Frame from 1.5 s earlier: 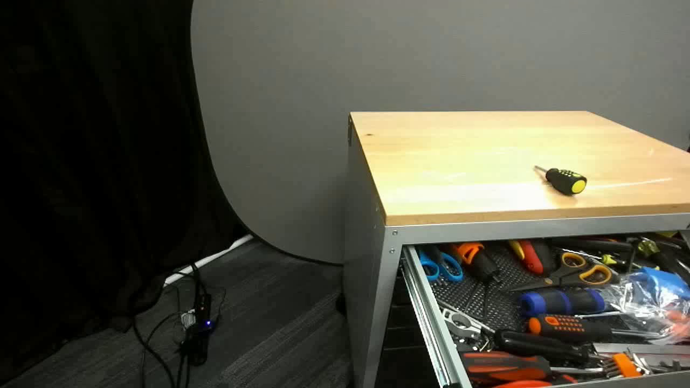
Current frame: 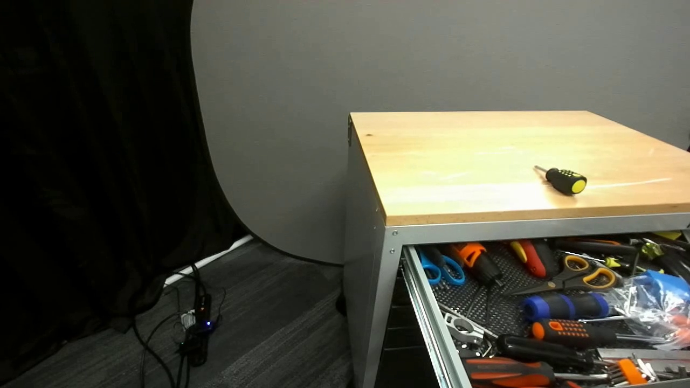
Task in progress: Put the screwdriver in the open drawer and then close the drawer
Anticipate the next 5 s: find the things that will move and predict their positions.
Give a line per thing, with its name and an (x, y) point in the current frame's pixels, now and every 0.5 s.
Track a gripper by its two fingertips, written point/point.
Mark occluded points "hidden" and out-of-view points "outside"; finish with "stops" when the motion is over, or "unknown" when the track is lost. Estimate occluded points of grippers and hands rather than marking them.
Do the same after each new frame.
black and yellow stubby screwdriver: (563, 180) (563, 180) (563, 180) (563, 180) (563, 180) (563, 180) (564, 181) (581, 193) (628, 240) (649, 288) (627, 323)
gripper: outside outside/(674, 138) (625, 150)/(565, 157) (578, 168)/(524, 176) (591, 156)/(535, 166) (599, 166)/(542, 174) (581, 184)/(553, 188) (584, 193)/(562, 194) (667, 248)/(639, 249) (683, 299)/(629, 297) outside

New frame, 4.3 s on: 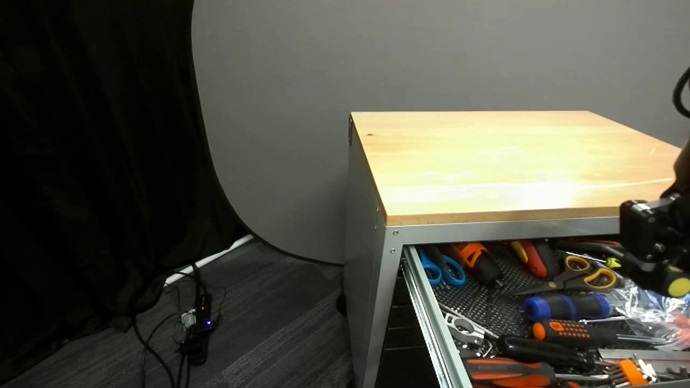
black and yellow stubby screwdriver: (657, 276) (635, 311) (616, 342) (605, 330) (578, 302) (554, 274) (551, 272) (556, 279) (557, 280) (547, 266) hidden
metal tool drawer: (575, 317) (575, 317) (575, 317) (569, 310) (559, 295) (546, 277) (546, 277) (549, 282) (550, 282) (543, 273) (534, 258)
gripper: (676, 283)/(639, 283) outside/(682, 365) outside outside (657, 365)/(656, 364) (594, 272)/(593, 272) (587, 287)/(586, 286) (583, 331)/(582, 331) (601, 342)/(600, 342) (567, 319)/(566, 319) (509, 290)/(509, 290)

